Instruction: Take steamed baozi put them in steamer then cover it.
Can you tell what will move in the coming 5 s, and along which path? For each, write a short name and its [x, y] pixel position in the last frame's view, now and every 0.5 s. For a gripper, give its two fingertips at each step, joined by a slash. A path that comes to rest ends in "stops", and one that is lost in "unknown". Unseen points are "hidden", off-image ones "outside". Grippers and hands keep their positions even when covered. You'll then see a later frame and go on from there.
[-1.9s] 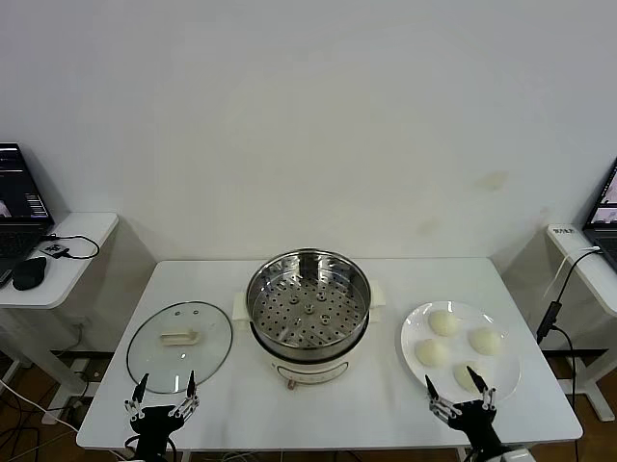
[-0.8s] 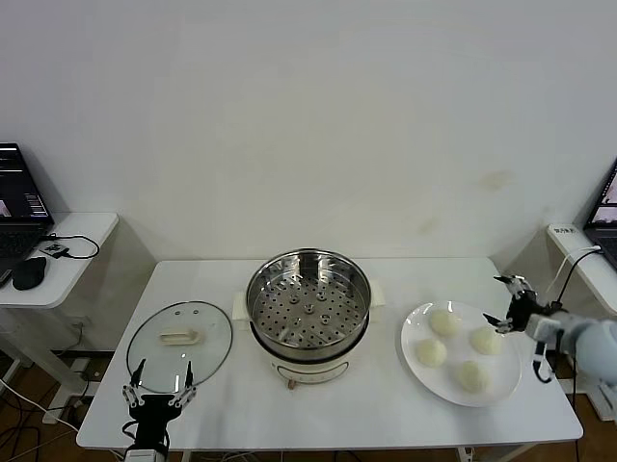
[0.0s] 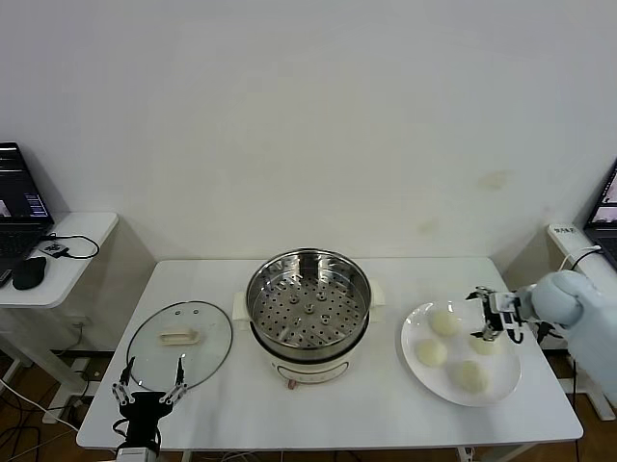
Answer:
white baozi: [443, 322] [443, 322] [444, 321] [444, 317] [438, 283] [402, 247] [346, 241] [318, 266] [307, 278] stops
robot's left gripper: [133, 357]/[178, 358] [126, 358]/[173, 359] [124, 359]/[171, 359] [122, 360]/[169, 359] [124, 357]/[171, 357] [120, 356]/[167, 356] [114, 357]/[161, 355] [114, 358]/[161, 356] [113, 358]/[160, 356] [108, 358]/[157, 356] [111, 353]/[159, 353]
robot's right gripper: [460, 303]/[463, 336] [443, 307]/[448, 339] [440, 309]/[444, 336] [443, 307]/[447, 329] [441, 271]/[445, 294] [382, 223]/[388, 248] [311, 243]/[325, 265] [298, 271]/[316, 287] [297, 276]/[318, 289] [296, 258]/[324, 281] [366, 250]/[383, 285]

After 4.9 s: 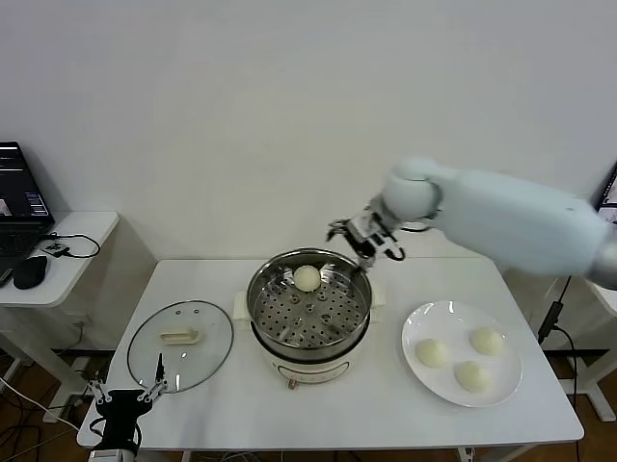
white baozi: [431, 352] [431, 352] [431, 352] [431, 352] [430, 351] [430, 341] [423, 291] [356, 260] [296, 277] [276, 297] [275, 300]
robot's right gripper: [348, 247]/[367, 280] [423, 277]/[435, 314] [441, 318]/[453, 355] [437, 335]/[448, 370] [427, 339]/[436, 369] [429, 334]/[436, 359] [419, 269]/[424, 295] [340, 239]/[344, 268] [284, 274]/[289, 301] [275, 287]/[280, 317] [299, 265]/[306, 300]

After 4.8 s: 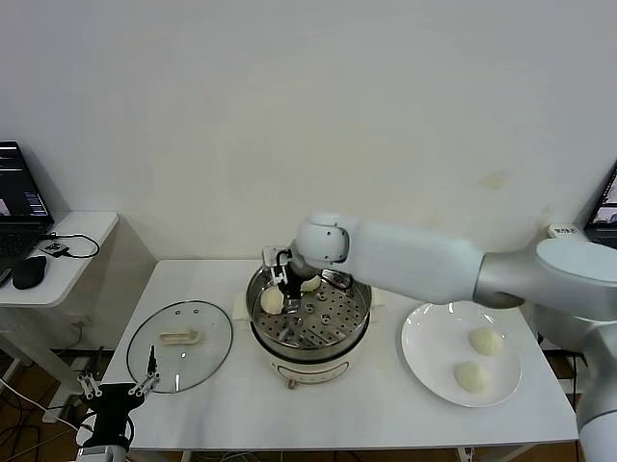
white baozi: [471, 376] [471, 376] [471, 376] [471, 376] [471, 376] [471, 376] [471, 374] [453, 323] [434, 272] [354, 263] [308, 305]
robot's left gripper: [100, 347]/[150, 346] [99, 350]/[149, 349] [108, 353]/[157, 354] [108, 356]/[158, 356] [107, 356]/[156, 357] [106, 356]/[155, 356] [105, 357]/[154, 357] [104, 355]/[153, 356] [103, 353]/[152, 353] [95, 354]/[146, 353] [95, 353]/[146, 352]
robot's right gripper: [280, 278]/[286, 313] [347, 259]/[359, 295] [430, 293]/[445, 330] [472, 335]/[487, 373] [474, 358]/[488, 396] [468, 361]/[480, 396] [467, 363]/[476, 392] [463, 330]/[472, 357] [424, 259]/[432, 287] [344, 255]/[356, 283] [298, 299]/[317, 322]

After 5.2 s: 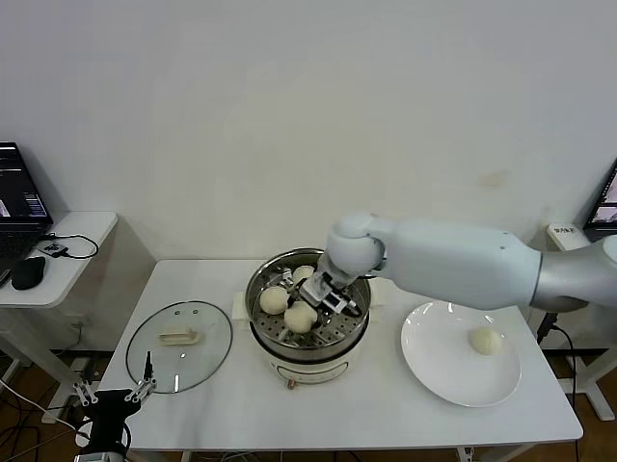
white baozi: [486, 341] [486, 341] [486, 341] [486, 341] [486, 341] [486, 341] [486, 341] [486, 340] [488, 334] [471, 320] [421, 301]
robot's right gripper: [290, 313]/[312, 333] [288, 321]/[313, 338] [287, 292]/[318, 317] [369, 257]/[388, 292] [459, 291]/[468, 329] [494, 318]/[501, 354] [496, 328]/[501, 362] [485, 326]/[489, 358] [484, 326]/[488, 352] [486, 308]/[490, 332] [443, 260]/[446, 286]

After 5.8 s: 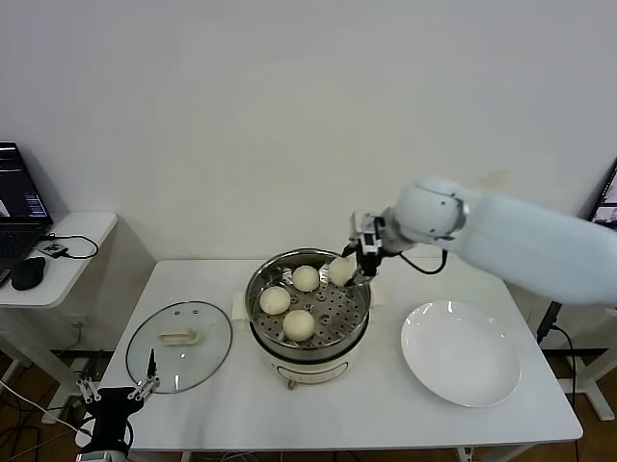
white baozi: [342, 271] [339, 288] [336, 299] stops
robot's left gripper: [100, 351]/[150, 350] [99, 350]/[149, 349] [100, 352]/[150, 351] [98, 352]/[149, 351] [99, 352]/[149, 351] [97, 342]/[144, 347] [116, 336]/[144, 356] [150, 325]/[163, 348] [171, 315]/[180, 338] [170, 306]/[177, 329] [169, 300]/[176, 323]
robot's right gripper: [345, 260]/[347, 287] [337, 282]/[339, 309] [337, 286]/[338, 313] [338, 267]/[337, 304] [357, 241]/[339, 275] [411, 232]/[375, 254] [513, 264]/[466, 271] [567, 290]/[514, 292] [590, 302]/[534, 301] [591, 308]/[535, 308] [583, 314]/[529, 313]

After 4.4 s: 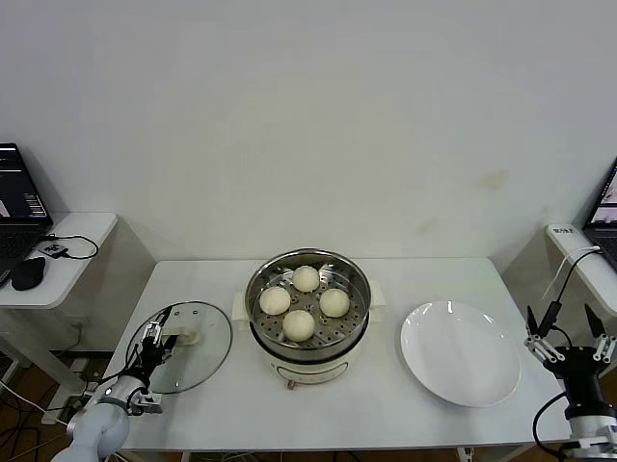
glass lid with cream handle: [179, 347] [179, 346] [179, 345] [174, 342] [154, 331] [143, 297] [196, 287] [249, 290] [284, 291] [305, 297] [308, 299]
robot's left gripper: [171, 308]/[178, 331] [169, 301]/[176, 324] [168, 297]/[175, 320] [172, 307]/[175, 317] [158, 302]/[159, 304] [125, 265]/[127, 268] [180, 246]/[181, 249] [241, 249]/[242, 252] [283, 247]/[284, 250] [302, 254]/[303, 257] [308, 261]/[308, 263]
robot's right gripper: [591, 307]/[536, 307] [585, 313]/[530, 312] [578, 316]/[524, 316] [573, 317]/[520, 317] [563, 317]/[512, 319] [551, 318]/[501, 321] [548, 321]/[498, 324] [537, 328]/[488, 332] [527, 335]/[480, 339] [526, 338]/[479, 342] [524, 339]/[477, 344]

